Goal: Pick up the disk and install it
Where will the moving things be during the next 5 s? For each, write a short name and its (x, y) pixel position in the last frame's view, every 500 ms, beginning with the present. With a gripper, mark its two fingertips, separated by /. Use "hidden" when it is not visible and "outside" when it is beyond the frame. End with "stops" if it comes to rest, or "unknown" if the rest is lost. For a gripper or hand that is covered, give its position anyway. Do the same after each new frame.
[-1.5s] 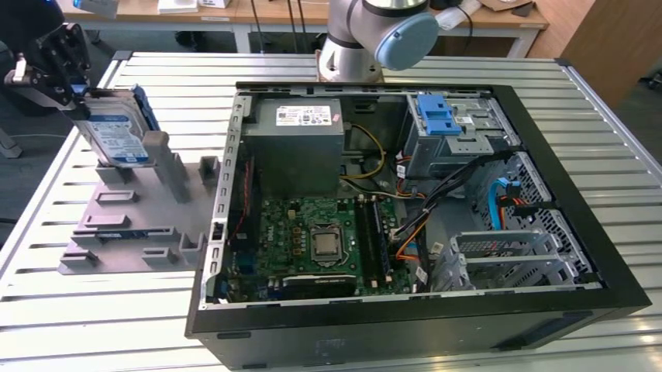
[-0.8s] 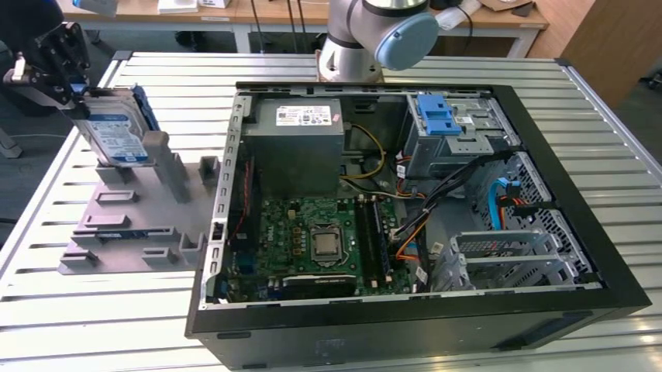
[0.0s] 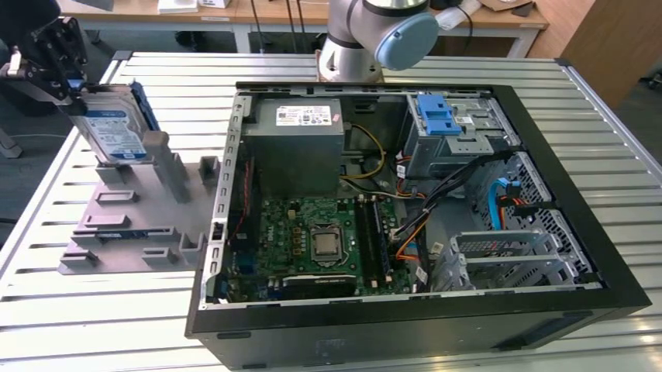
hard disk in blue caddy: (117, 123) (116, 121) (114, 119) (113, 117) (111, 115) (110, 113) (109, 111) (107, 108) (106, 106) (104, 104) (103, 101)
gripper: (87, 101)/(79, 114) (86, 99)/(78, 112) (84, 97)/(76, 110) (83, 95)/(75, 108) (82, 93)/(74, 105) (81, 91)/(72, 103) (79, 88)/(71, 101) (78, 86)/(69, 99) (76, 84)/(68, 96) (74, 81)/(66, 93) (73, 79)/(64, 91)

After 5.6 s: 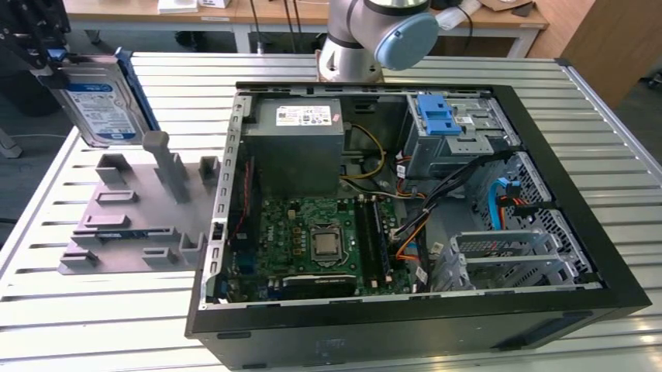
hard disk in blue caddy: (100, 98) (99, 96) (97, 93) (95, 90) (93, 87) (92, 85) (90, 82) (88, 79) (86, 76) (84, 72) (81, 69)
gripper: (71, 75)/(62, 88) (69, 73)/(60, 85) (67, 69)/(58, 82) (66, 67)/(56, 79) (64, 64)/(54, 76) (61, 60)/(52, 72) (59, 56)/(49, 69) (57, 52)/(47, 65) (54, 49)/(44, 61) (52, 45)/(42, 57) (50, 41)/(39, 53)

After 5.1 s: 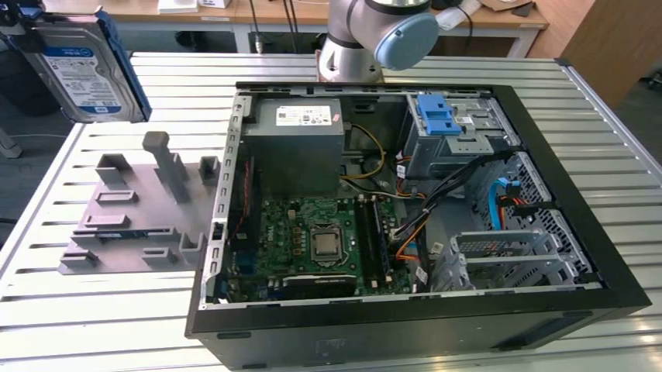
hard disk in blue caddy: (81, 68) (79, 64) (77, 60) (74, 56) (71, 52) (69, 49) (67, 46) (66, 43) (63, 39) (61, 35) (58, 31)
gripper: (49, 40)/(38, 52) (46, 35)/(35, 47) (43, 31)/(32, 43) (41, 26)/(29, 38) (38, 22)/(26, 34) (35, 17)/(23, 29) (33, 13)/(20, 25) (30, 8)/(17, 20) (27, 3)/(14, 15) outside/(11, 10) outside/(7, 4)

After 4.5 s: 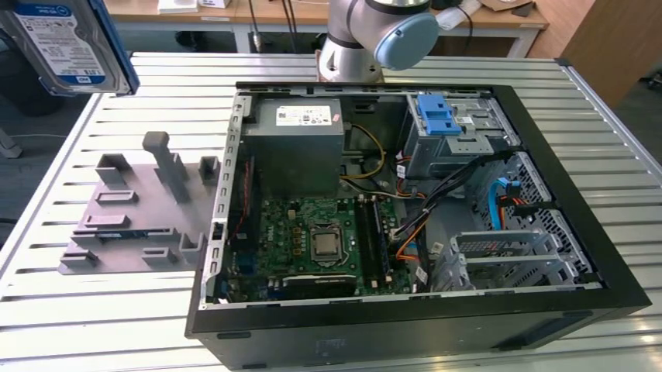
hard disk in blue caddy: (61, 35) (58, 31) (55, 26) (53, 22) (52, 20) (51, 18) (51, 17) (52, 17) (56, 18) (59, 17) (62, 17)
gripper: outside/(11, 10) outside/(7, 4) outside outside outside outside outside outside outside outside outside

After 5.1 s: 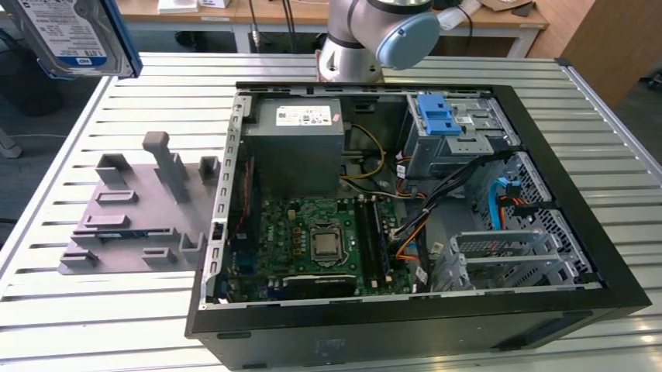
hard disk in blue caddy: (63, 17) (65, 17) (67, 16) (68, 16) (70, 16) (71, 16) (73, 16) (75, 16) (77, 16) (79, 16) (82, 16)

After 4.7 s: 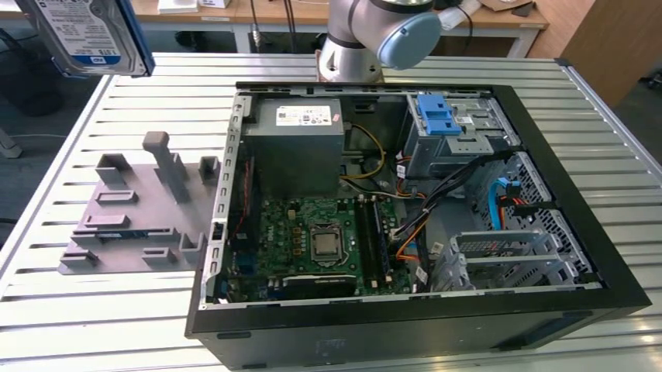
hard disk in blue caddy: (80, 16) (84, 17) (89, 19) (93, 20) (98, 23) (102, 24) (108, 25) (113, 25) (119, 27) (125, 29) (128, 32)

